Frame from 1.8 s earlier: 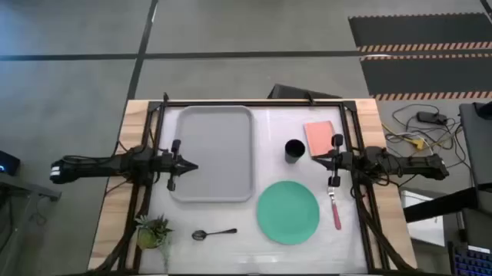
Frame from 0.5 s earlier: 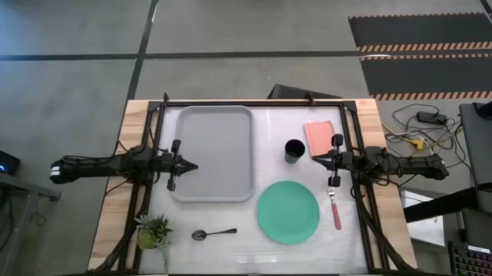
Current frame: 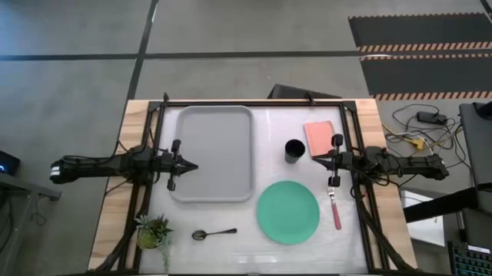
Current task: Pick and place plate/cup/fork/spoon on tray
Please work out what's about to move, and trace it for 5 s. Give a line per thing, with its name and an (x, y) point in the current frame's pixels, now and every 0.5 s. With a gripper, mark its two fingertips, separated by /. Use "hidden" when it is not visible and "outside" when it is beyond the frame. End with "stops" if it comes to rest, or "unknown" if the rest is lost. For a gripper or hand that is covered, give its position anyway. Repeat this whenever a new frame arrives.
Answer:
robot's left gripper: (198, 168)/(198, 168) (198, 168)/(198, 168) (193, 160)/(193, 160) (174, 150)/(174, 150) (176, 143)/(176, 143) (218, 145)/(218, 145) (244, 166)/(244, 166) (262, 187)/(262, 187) (269, 181)/(269, 181) (275, 180)/(277, 188) (275, 176)/(277, 185)
robot's right gripper: (312, 159)/(312, 159) (312, 159)/(312, 159) (312, 159)/(312, 159) (321, 148)/(321, 148) (333, 143)/(333, 143) (336, 142)/(336, 142) (336, 141)/(336, 141) (334, 138)/(334, 138) (333, 139)/(333, 139) stops

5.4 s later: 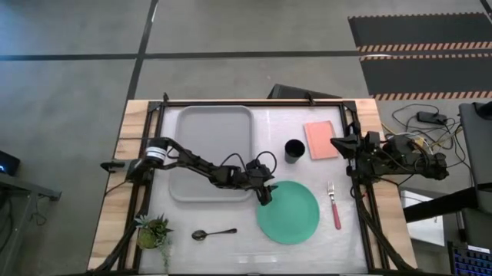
green plate: (288, 212) (288, 212) (288, 212) (287, 212) (286, 211) (285, 207) (270, 188) (250, 164) (227, 141) (216, 134) (217, 133)
robot's left gripper: (274, 178)/(276, 186) (273, 179)/(276, 187) (273, 180)/(275, 186) (274, 183)/(274, 184) (276, 181)/(276, 182) (278, 177)/(278, 177) (273, 171)/(273, 171) (249, 149)/(249, 149) (202, 118)/(202, 118) (194, 117)/(194, 117) (195, 118)/(195, 118)

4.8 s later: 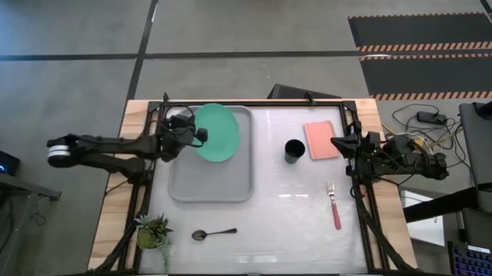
robot's left gripper: (194, 117)/(194, 117) (194, 119)/(194, 119) (193, 120)/(195, 120) (215, 127)/(216, 128) (219, 141)/(219, 141) (211, 136)/(211, 136) (215, 129)/(215, 129) (228, 134)/(228, 134) (225, 134)/(225, 134) (218, 130)/(218, 130) (214, 131)/(214, 131)
robot's right gripper: (330, 140)/(330, 140) (330, 140)/(330, 140) (330, 140)/(330, 140) (331, 139)/(331, 139) (331, 138)/(331, 138) (330, 139)/(330, 139) (329, 140)/(329, 140) (309, 141)/(309, 141) (300, 148)/(300, 148) (295, 156)/(295, 155) (290, 152)/(290, 152)

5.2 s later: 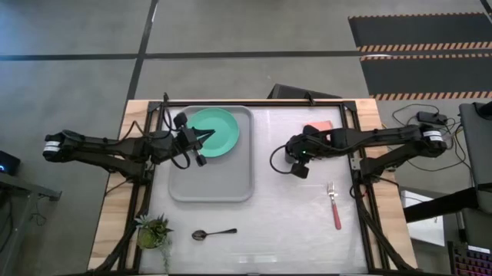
black cup: (294, 151) (293, 150) (292, 149) (286, 146) (255, 153) (241, 159) (239, 161) stops
robot's left gripper: (214, 131)/(214, 131) (214, 131)/(214, 131) (214, 131)/(214, 131) (214, 131)/(214, 131) (214, 131)/(214, 131) (214, 132)/(214, 132) (214, 132)/(214, 132) (214, 132)/(214, 132) (217, 138)/(217, 138) (230, 155)/(230, 155) (238, 169)/(238, 169)
robot's right gripper: (290, 153)/(290, 152) (287, 157)/(288, 150) (285, 157)/(286, 153) (282, 151)/(282, 151) (251, 160)/(251, 160) (238, 164)/(238, 164) (237, 167)/(237, 167) (236, 168)/(235, 162) (253, 177)/(251, 170) (269, 182)/(268, 174) (287, 177)/(285, 170)

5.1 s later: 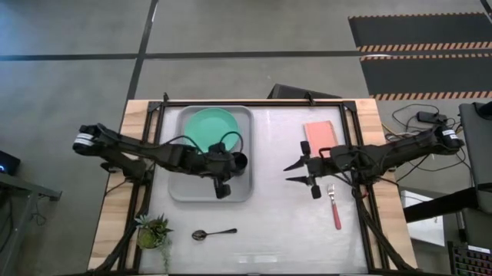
black cup: (238, 163) (238, 163) (237, 163) (229, 164) (215, 164) (202, 165) (196, 166) (189, 168) stops
robot's left gripper: (239, 172)/(239, 172) (240, 172)/(240, 177) (243, 170)/(244, 178) (236, 167)/(238, 175) (235, 171)/(235, 171) (206, 170)/(206, 170) (193, 173)/(193, 173) (192, 173)/(194, 175) (192, 172)/(195, 176) (191, 171)/(194, 175) (204, 167)/(206, 172)

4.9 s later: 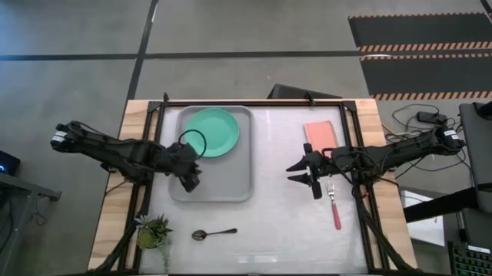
fork with pink handle: (334, 205) (334, 205) (334, 205) (334, 205) (335, 205) (336, 205) (330, 202) (309, 190) (284, 171) (258, 158) (242, 156)
robot's left gripper: (198, 167)/(201, 172) (224, 154)/(224, 161) (223, 152)/(224, 159) (217, 152)/(218, 158) (216, 151)/(217, 158) (216, 152)/(217, 158) (216, 152)/(217, 158) (213, 144)/(215, 150) (202, 131)/(205, 138) (195, 129)/(198, 135) (196, 129)/(199, 135)
robot's right gripper: (290, 176)/(289, 169) (290, 177)/(289, 171) (295, 186)/(296, 182) (327, 199)/(331, 196) (325, 206)/(330, 204) (329, 207)/(330, 206) (325, 205)/(325, 205) (305, 189)/(305, 189) (279, 164)/(279, 163) (251, 152)/(251, 151) (228, 153)/(228, 152)

